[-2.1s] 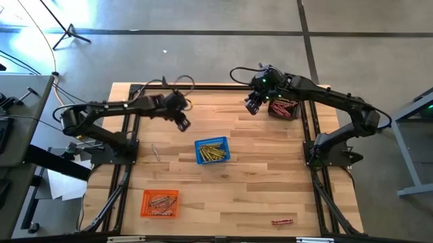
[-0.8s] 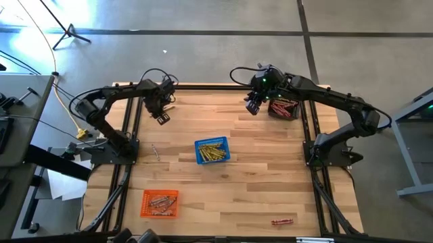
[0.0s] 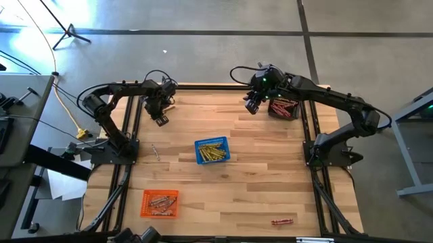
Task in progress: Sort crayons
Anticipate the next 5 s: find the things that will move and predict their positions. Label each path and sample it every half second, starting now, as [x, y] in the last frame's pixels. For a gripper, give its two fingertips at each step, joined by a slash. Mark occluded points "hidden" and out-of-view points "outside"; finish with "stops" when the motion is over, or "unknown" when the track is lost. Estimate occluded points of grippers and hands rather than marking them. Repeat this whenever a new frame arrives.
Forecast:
robot's left gripper: [153, 116]/[154, 118] [156, 118]/[156, 118] [171, 145]/[171, 145] [158, 196]/[158, 196] [157, 203]/[157, 204] [159, 193]/[160, 197] [158, 152]/[162, 154] [158, 154]/[162, 153] [152, 154]/[156, 154] [154, 155]/[156, 155] [175, 167]/[175, 168]
robot's right gripper: [244, 99]/[247, 95] [244, 99]/[247, 95] [244, 99]/[247, 95] [244, 99]/[247, 95] [244, 99]/[247, 96] [244, 99]/[247, 95] [246, 89]/[249, 85] [251, 84]/[254, 81] stops

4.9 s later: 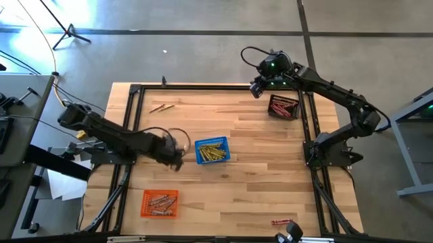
yellow crayon: [166, 108] [166, 108] [166, 108] [166, 108] hidden hidden [166, 108] [166, 108] [178, 113] [190, 118] [202, 126]
robot's left gripper: [170, 159]/[170, 159] [161, 200]/[161, 200] [159, 203]/[160, 205] [165, 184]/[167, 186] [161, 130]/[164, 133] [166, 108]/[168, 109] [167, 108]/[169, 110] [168, 107]/[170, 108] [168, 107]/[169, 108] [174, 111]/[174, 111] [206, 128]/[206, 128]
robot's right gripper: [251, 83]/[254, 80] [250, 83]/[254, 81] [247, 86]/[250, 83] [241, 94]/[244, 91] [238, 81]/[240, 78] [238, 83]/[241, 80] [238, 83]/[241, 80] [235, 87]/[238, 84] stops

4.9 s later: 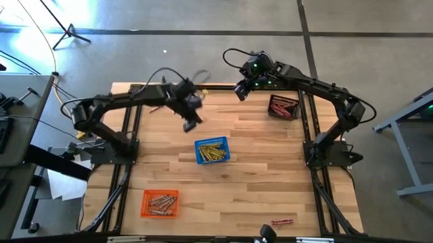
yellow crayon: [200, 122] [212, 145] stops
red crayon: [157, 109] hidden [157, 109] [157, 109] [157, 109] [157, 109] [158, 109] [160, 108] [160, 108] [188, 92] [206, 84]
robot's left gripper: [200, 121]/[200, 121] [215, 144]/[215, 144] [215, 145]/[214, 147] [193, 119]/[193, 123] [163, 105]/[165, 107] [154, 107]/[156, 108] [154, 108]/[157, 109] [158, 111]/[160, 112] [159, 111]/[159, 111] [184, 99]/[184, 99] [208, 88]/[208, 88]
robot's right gripper: [234, 88]/[237, 85] [235, 89]/[237, 87] [236, 99]/[238, 96] [235, 105]/[237, 101] [234, 104]/[236, 101] [233, 103]/[235, 99] [233, 102]/[235, 99] [232, 102]/[234, 98] [232, 102]/[234, 99] [224, 93]/[226, 91] [210, 84]/[213, 81]

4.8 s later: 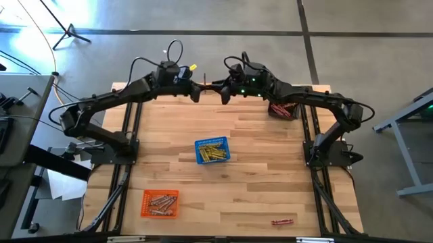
red crayon: [205, 83] [209, 85] [212, 87] [215, 88] hidden hidden hidden [285, 106] stops
robot's left gripper: [205, 86]/[205, 86] [211, 90]/[211, 90] [215, 92]/[215, 92] [214, 92]/[215, 93] [213, 91]/[216, 94] [215, 96]/[217, 98] [215, 97]/[217, 100] [208, 106]/[210, 108] [208, 106]/[210, 109] [208, 106]/[210, 109] [211, 116]/[212, 119]
robot's right gripper: [211, 86]/[213, 83] [211, 83]/[214, 80] [210, 84]/[213, 81] [214, 81]/[215, 81] [271, 90]/[271, 90] [281, 101]/[282, 101] [283, 114]/[287, 111] [283, 144]/[285, 142] [291, 201]/[290, 197] [281, 236]/[280, 232] [281, 226]/[280, 222]

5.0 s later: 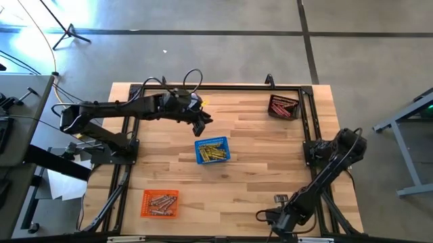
red crayon: hidden hidden hidden hidden hidden hidden [288, 195] [290, 190] [291, 185] [292, 180] hidden
robot's left gripper: [211, 116]/[212, 119] [212, 130]/[214, 134] [213, 136]/[214, 139] [213, 136]/[214, 139] [212, 136]/[214, 140] [213, 137]/[214, 141] [213, 134]/[214, 138] [212, 119]/[213, 123] [210, 122]/[211, 125] stops
robot's right gripper: [281, 226]/[280, 222] [282, 228]/[282, 224] [280, 226]/[280, 222] [280, 226]/[279, 222] [279, 225]/[279, 225] [269, 201]/[269, 201] [268, 132]/[269, 132] [283, 95]/[283, 95] [285, 101]/[286, 100] [296, 124]/[300, 122] [292, 153]/[295, 150]

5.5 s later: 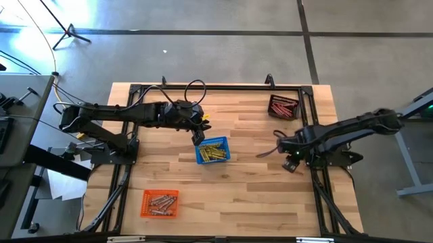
robot's left gripper: [209, 123]/[211, 126] [209, 122]/[211, 126] [209, 122]/[211, 126] [209, 122]/[211, 126] [209, 123]/[211, 126] [208, 125]/[210, 129] [209, 126]/[210, 129] [206, 113]/[208, 117] [197, 93]/[199, 96] [186, 90]/[188, 93] [176, 98]/[178, 101]
robot's right gripper: [291, 164]/[293, 161] [291, 163]/[293, 160] [291, 162]/[292, 158] [288, 162]/[290, 159] [289, 162]/[291, 159] [274, 155]/[274, 155] [253, 114]/[253, 114] [273, 99]/[273, 98] [279, 99]/[281, 97] [275, 117]/[278, 114] [280, 117]/[283, 113]

